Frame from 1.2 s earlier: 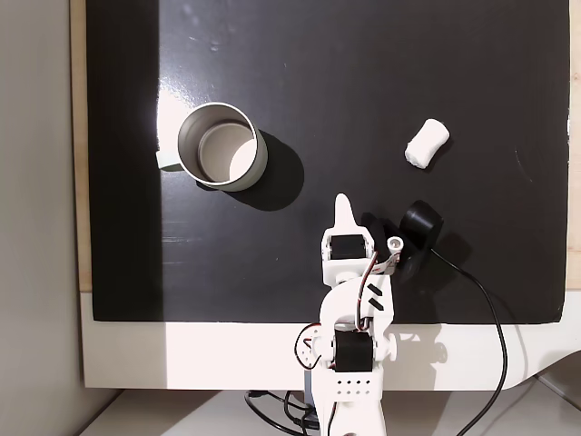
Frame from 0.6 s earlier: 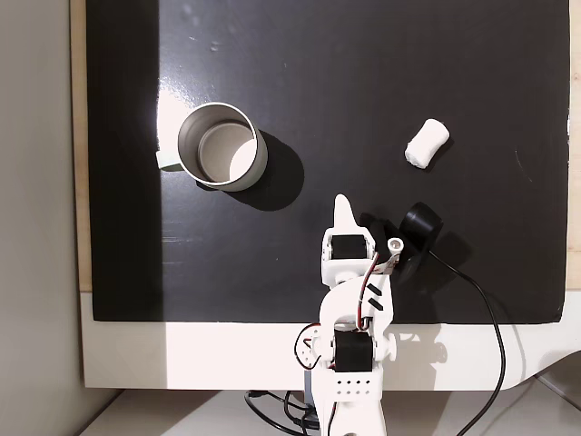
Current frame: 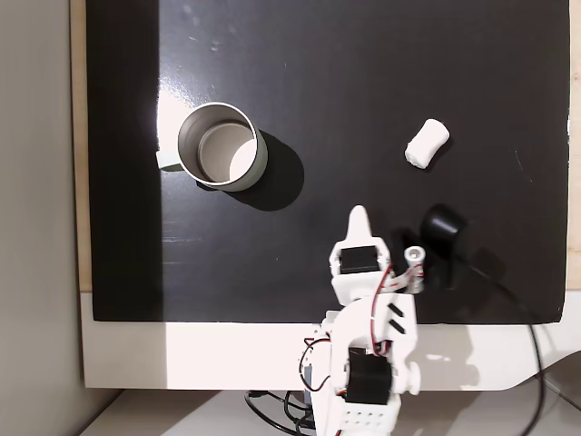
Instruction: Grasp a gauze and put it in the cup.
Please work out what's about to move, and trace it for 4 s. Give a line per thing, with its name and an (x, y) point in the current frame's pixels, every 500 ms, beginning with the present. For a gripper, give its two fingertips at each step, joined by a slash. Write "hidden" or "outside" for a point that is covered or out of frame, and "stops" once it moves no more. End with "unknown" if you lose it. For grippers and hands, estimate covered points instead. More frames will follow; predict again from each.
gripper: (364, 209)/(364, 208) (428, 195)/(412, 170) (448, 186)/(422, 154) (448, 167)/(423, 136) (432, 165)/(421, 151) (435, 149)/(431, 144) (350, 105)/(345, 98) (221, 156)/(214, 151) (212, 170)/(193, 154)

